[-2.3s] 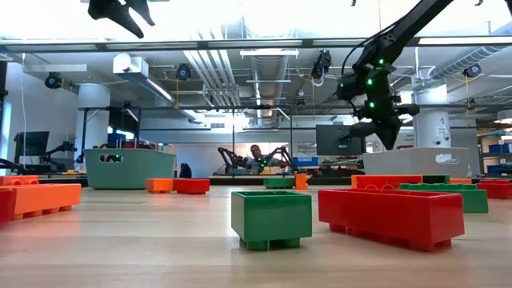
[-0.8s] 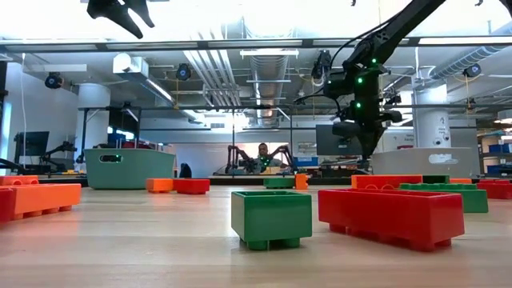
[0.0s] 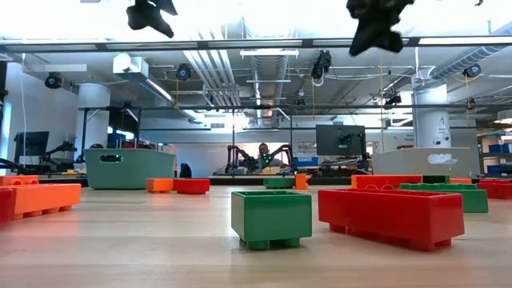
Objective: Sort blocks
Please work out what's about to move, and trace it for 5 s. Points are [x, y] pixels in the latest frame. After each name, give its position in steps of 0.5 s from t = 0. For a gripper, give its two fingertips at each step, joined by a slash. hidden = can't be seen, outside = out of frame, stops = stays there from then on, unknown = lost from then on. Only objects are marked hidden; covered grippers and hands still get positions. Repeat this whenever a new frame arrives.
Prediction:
small green block: hidden hidden hidden hidden hidden hidden hidden [391, 130] [399, 131] [406, 149] hidden
left gripper: [172, 37]/[177, 14] [174, 41]/[178, 20] [175, 45]/[178, 26] [177, 49]/[179, 32] [177, 49]/[179, 32] [177, 49]/[179, 33] [177, 50]/[178, 33] [176, 50]/[179, 33] [177, 51]/[181, 34] [180, 50]/[185, 32] [180, 50]/[185, 32]
right gripper: [350, 55]/[355, 54] [366, 90]/[381, 90] [382, 125]/[406, 125] [398, 159]/[432, 160] [399, 171]/[426, 172] [400, 183]/[420, 183] [395, 172]/[412, 171] [389, 137]/[405, 135] [398, 135]/[411, 134] [405, 153]/[419, 152] [398, 143]/[409, 142]

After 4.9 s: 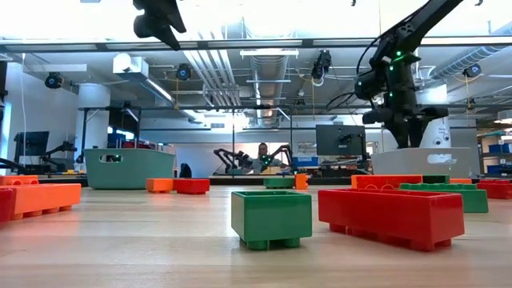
red block: [191, 186] [191, 186] [191, 186] [191, 186] [191, 186] [191, 186] [193, 186] [196, 186] [203, 182] [216, 134] [194, 60]
left gripper: [180, 50]/[185, 32] [181, 50]/[186, 31] [190, 45]/[195, 26] [200, 85]/[209, 92] [194, 131]/[213, 138] [185, 154]/[210, 162] [182, 186]/[208, 185] [186, 194]/[207, 190] [198, 188]/[211, 184] [214, 139]/[221, 134] [188, 59]/[198, 53]
right gripper: [404, 152]/[416, 151] [375, 108]/[382, 106] [349, 60]/[354, 62] stops

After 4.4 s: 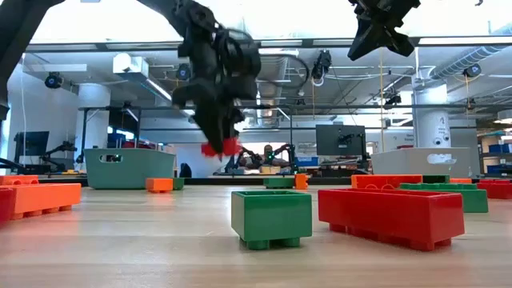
red block: [221, 149] [198, 75] [180, 15] hidden hidden hidden hidden hidden hidden hidden hidden
left gripper: [219, 155]/[226, 150] [193, 75]/[203, 70] [173, 11]/[185, 5] outside outside outside outside outside outside outside [145, 34]/[149, 0]
right gripper: [348, 58]/[352, 61] [348, 58]/[352, 61] [347, 57]/[351, 60] [341, 52]/[345, 55] stops

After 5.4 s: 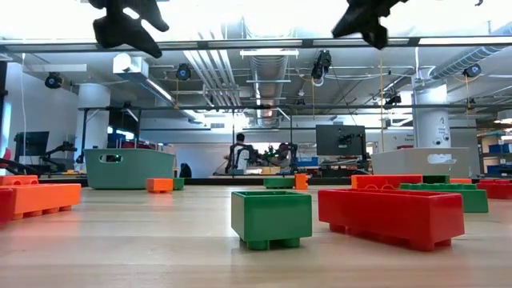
long orange block: [387, 189] [387, 189] [387, 189] [387, 189] [387, 189] [387, 188] [369, 166] [304, 82] hidden hidden hidden
long green block: [444, 198] [444, 198] [444, 198] [444, 198] [444, 198] [448, 199] [462, 202] stops
left gripper: [161, 57]/[167, 30] [173, 47]/[177, 18] [172, 47]/[174, 25] [171, 55]/[172, 38] [168, 62]/[169, 48] [167, 64]/[167, 50] [172, 57]/[172, 42] [193, 31]/[189, 10] outside outside outside
right gripper: [331, 33]/[334, 38] [299, 24]/[301, 32] [306, 4]/[309, 6] [331, 76]/[337, 78] [352, 147]/[362, 149] [365, 192]/[377, 200] [348, 173]/[351, 177] [290, 79]/[281, 81] outside outside outside

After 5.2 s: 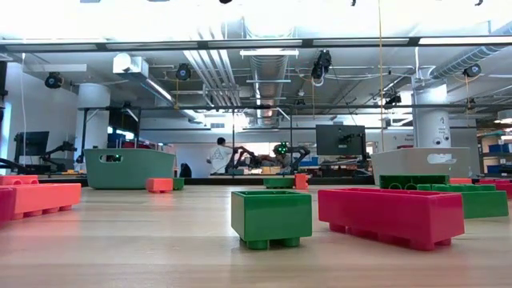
long orange block: hidden hidden hidden [118, 107] [117, 120] [115, 141] hidden hidden hidden hidden hidden
left gripper: outside outside outside [118, 110]/[119, 105] [116, 123]/[119, 118] [113, 144]/[118, 140] [109, 147]/[121, 143] [117, 137]/[131, 132] [143, 101]/[156, 93] [170, 65]/[182, 54] [174, 51]/[184, 39]
right gripper: outside outside outside outside outside [288, 2]/[292, 0] [288, 2]/[292, 0] [292, 9]/[297, 7] [303, 25]/[313, 29] [314, 42]/[328, 51] [382, 75]/[393, 83]

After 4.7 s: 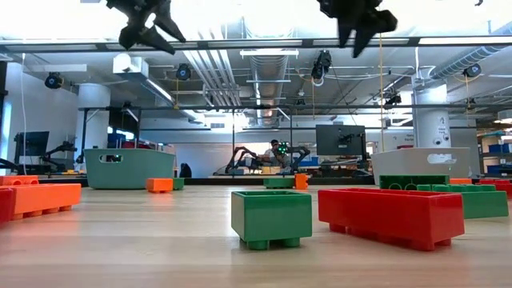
red block: [497, 190] [497, 190] [497, 190] [497, 190] [499, 190] [479, 166] [372, 69] hidden hidden hidden hidden
left gripper: [174, 54]/[185, 42] [174, 50]/[184, 38] [174, 47]/[184, 35] [174, 47]/[184, 35] [174, 47]/[184, 34] [177, 44]/[187, 29] [183, 17]/[188, 11] outside outside outside outside
right gripper: [342, 47]/[354, 58] [410, 94]/[418, 99] [459, 141]/[468, 142] [478, 179]/[494, 179] [491, 194]/[505, 192] [475, 170]/[484, 167] [367, 65]/[377, 66] outside outside outside outside

